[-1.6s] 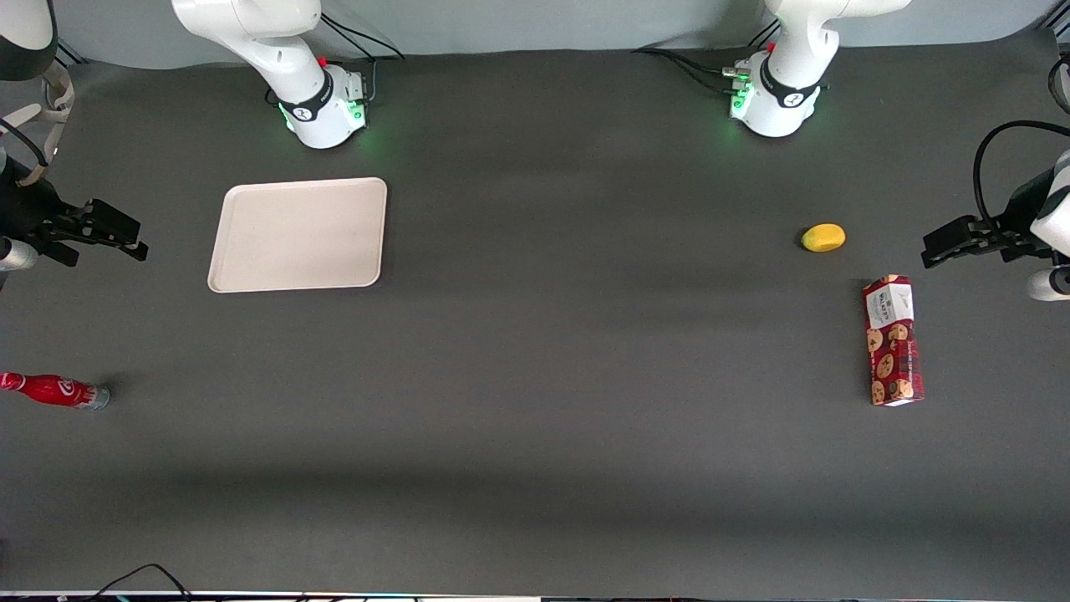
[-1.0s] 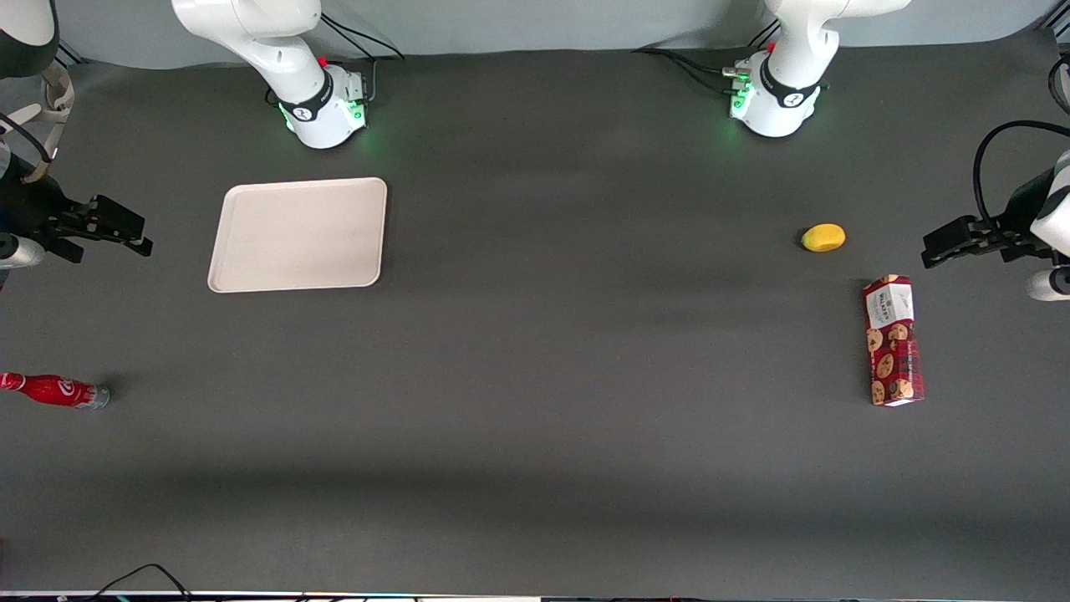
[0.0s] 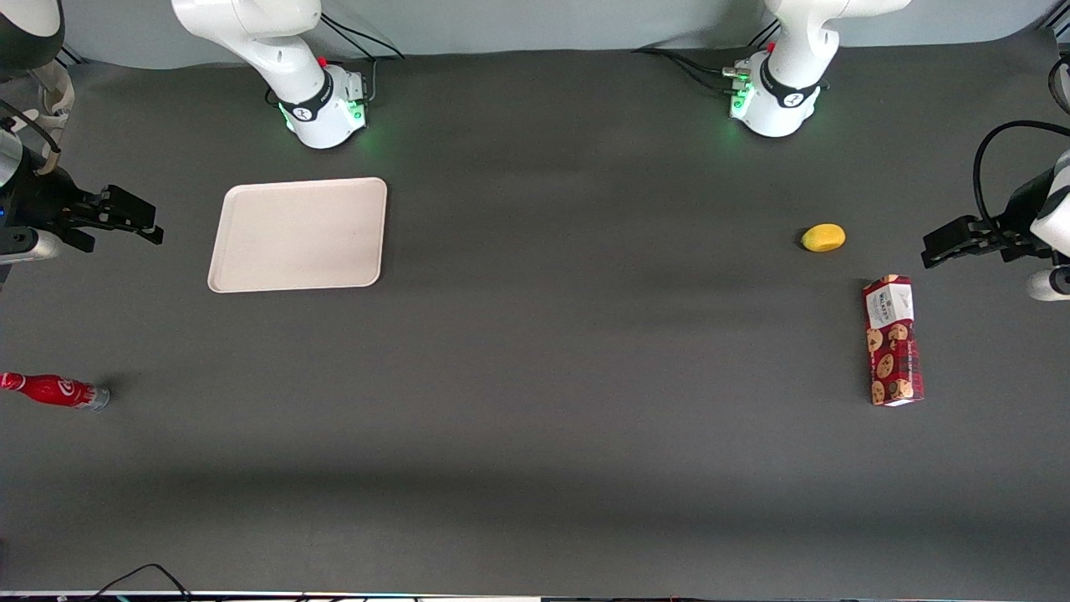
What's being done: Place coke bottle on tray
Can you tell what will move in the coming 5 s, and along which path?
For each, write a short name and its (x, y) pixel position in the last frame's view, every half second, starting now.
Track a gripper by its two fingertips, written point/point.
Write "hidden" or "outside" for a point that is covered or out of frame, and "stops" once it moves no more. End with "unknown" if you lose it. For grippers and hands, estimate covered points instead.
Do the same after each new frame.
gripper: (96, 246)/(159, 238) (40, 245)/(105, 241) outside outside outside/(8, 365) outside/(12, 365) outside/(26, 360) outside/(36, 366) outside/(42, 374) outside/(41, 375) (10, 374)/(38, 376)

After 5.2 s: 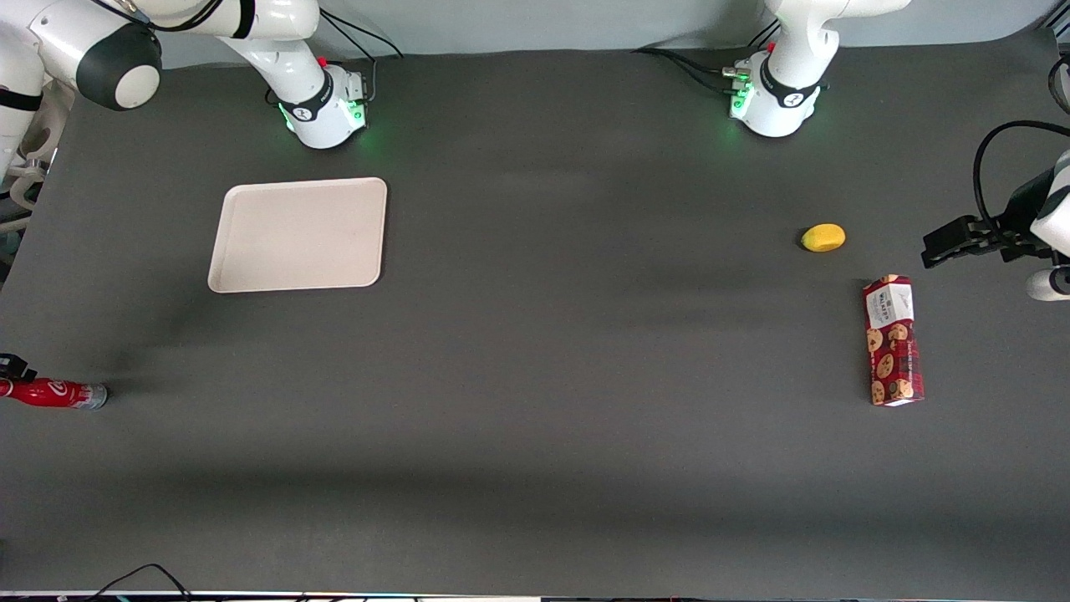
gripper: (19, 376)/(33, 377) (12, 378)/(29, 379) outside outside outside outside outside outside/(38, 366) outside/(43, 380) (2, 379)/(50, 382) (5, 383)/(48, 385)

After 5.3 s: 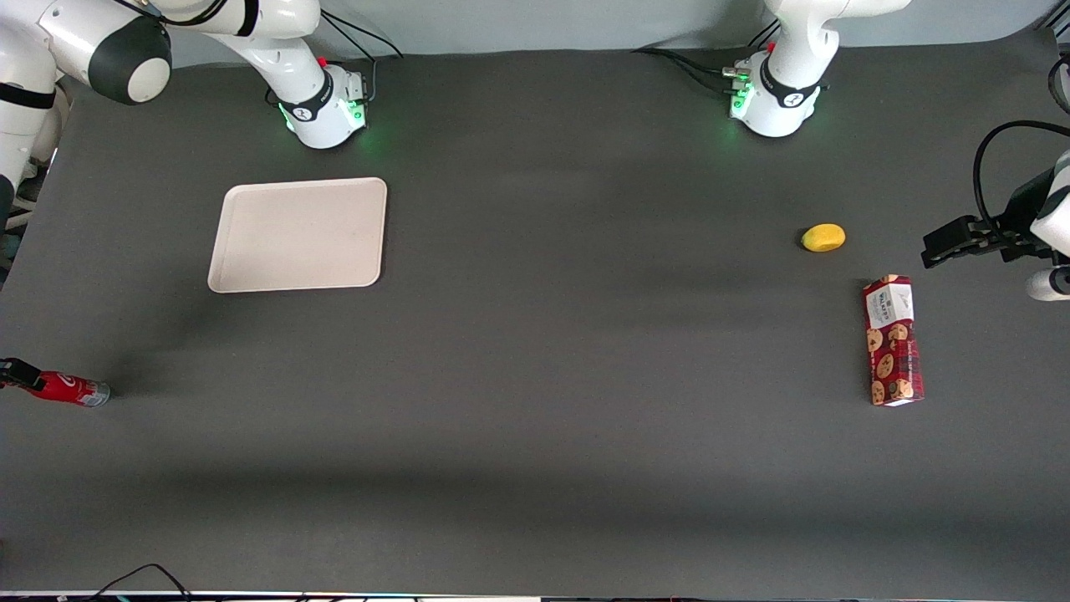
red coke bottle: (60, 388) (60, 388) (60, 388) (56, 385) (41, 375) (12, 339) hidden (107, 226) (182, 226) (207, 234) (209, 233)
gripper: (5, 383)/(41, 386) (4, 384)/(43, 388) (9, 383)/(52, 387) (24, 387)/(44, 388) (19, 388)/(38, 390) outside outside (73, 212)/(90, 217) (167, 219)/(182, 222) (179, 225)/(195, 229) (177, 231)/(196, 235)

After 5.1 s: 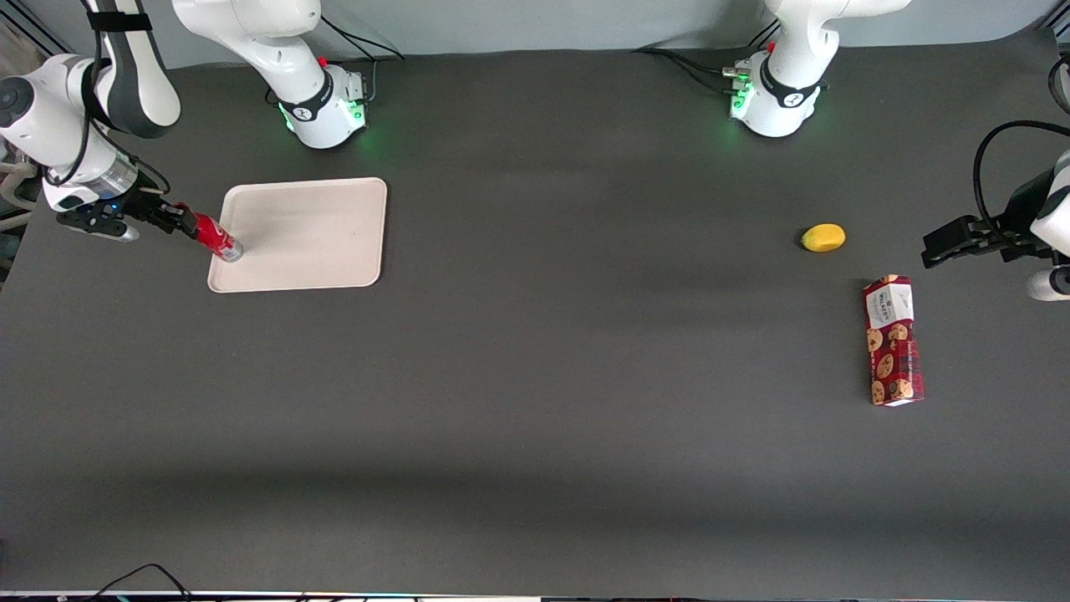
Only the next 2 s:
gripper: (173, 230)/(195, 235) (81, 211)/(131, 222) (3, 202)/(61, 208) (50, 280)/(111, 286) (81, 265)/(137, 269)

